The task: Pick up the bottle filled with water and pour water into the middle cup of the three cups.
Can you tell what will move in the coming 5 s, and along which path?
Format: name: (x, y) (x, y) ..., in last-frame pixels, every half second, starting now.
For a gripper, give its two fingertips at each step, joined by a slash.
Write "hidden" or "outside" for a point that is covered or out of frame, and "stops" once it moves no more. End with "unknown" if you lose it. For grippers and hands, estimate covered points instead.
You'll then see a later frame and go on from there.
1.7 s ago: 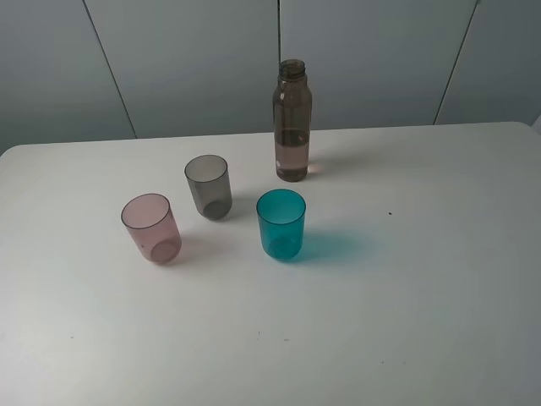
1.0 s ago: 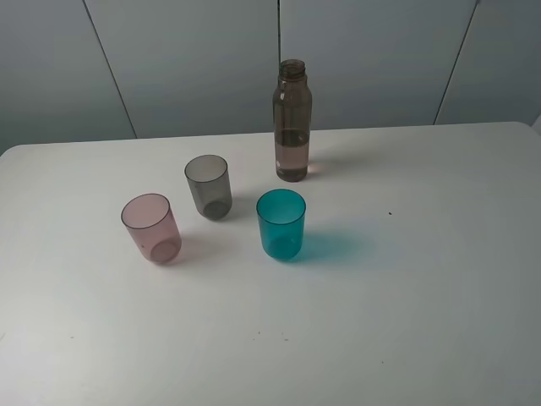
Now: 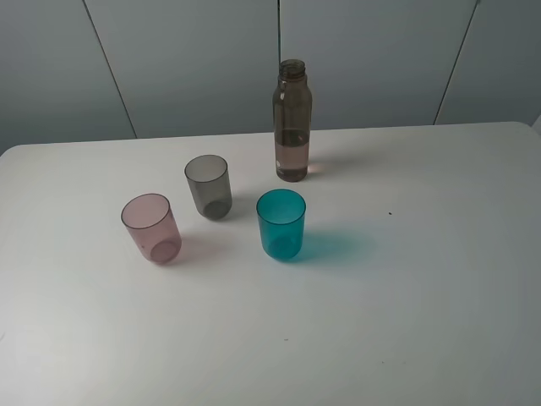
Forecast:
black robot gripper: outside outside outside (356, 115)/(355, 104) (313, 139)/(318, 128) (287, 145)/(295, 133) (274, 142)/(285, 130) (269, 142)/(281, 130) (265, 137)/(278, 126) (263, 133)/(277, 124) (261, 131)/(276, 122)

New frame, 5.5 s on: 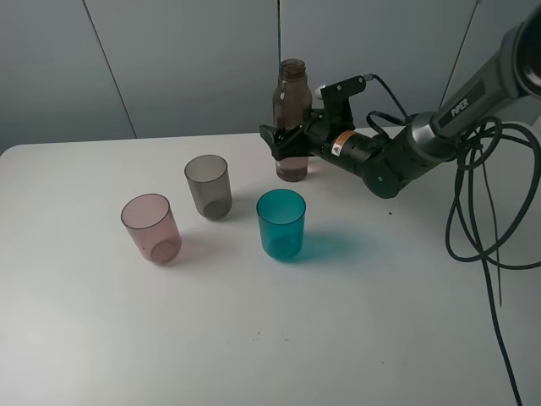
brown translucent bottle: (292, 123) (292, 123) (292, 123) (292, 123) (291, 123) (291, 121) (293, 117) (292, 116) (290, 114) (287, 115) (281, 123)
black robot gripper: (260, 129)/(276, 120) (259, 130)/(276, 120) (257, 131)/(276, 121) (255, 132)/(276, 121) (256, 131)/(276, 121) (263, 129)/(278, 120) (268, 130)/(282, 116) (270, 134)/(285, 110) (271, 138)/(288, 103) (272, 145)/(289, 99) (270, 156)/(282, 103)

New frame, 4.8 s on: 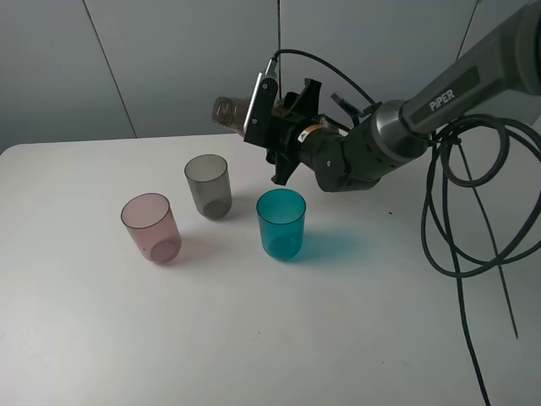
brown translucent bottle: (281, 122) (280, 126) (279, 127) (275, 128) (275, 127) (275, 123) (274, 119) (273, 116) (272, 110) (266, 102) (257, 99)
black robot gripper: (268, 155)/(285, 102) (274, 157)/(278, 103) (277, 158)/(275, 103) (278, 159)/(268, 104) (279, 158)/(266, 104) (282, 153)/(265, 101) (283, 150)/(263, 99) (284, 147)/(260, 96) (284, 140)/(256, 90) (281, 130)/(248, 83) (276, 125)/(237, 81)

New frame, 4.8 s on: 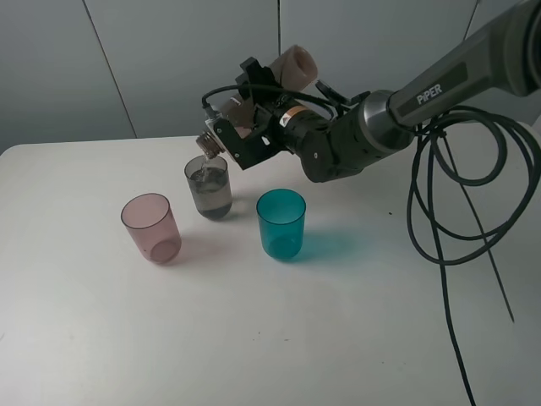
brown translucent bottle: (259, 101) (254, 95) (256, 92) (258, 89) (330, 87) (387, 100) (395, 109) (393, 115) (391, 122) stops
black robot gripper: (277, 127)/(239, 82) (273, 122)/(234, 78) (261, 123)/(251, 72) (250, 122)/(269, 65) (303, 105)/(323, 89) (355, 110)/(375, 105) (362, 117)/(384, 112) (357, 124)/(383, 118) (353, 131)/(382, 124) (382, 152)/(407, 148) (417, 111)/(420, 103)

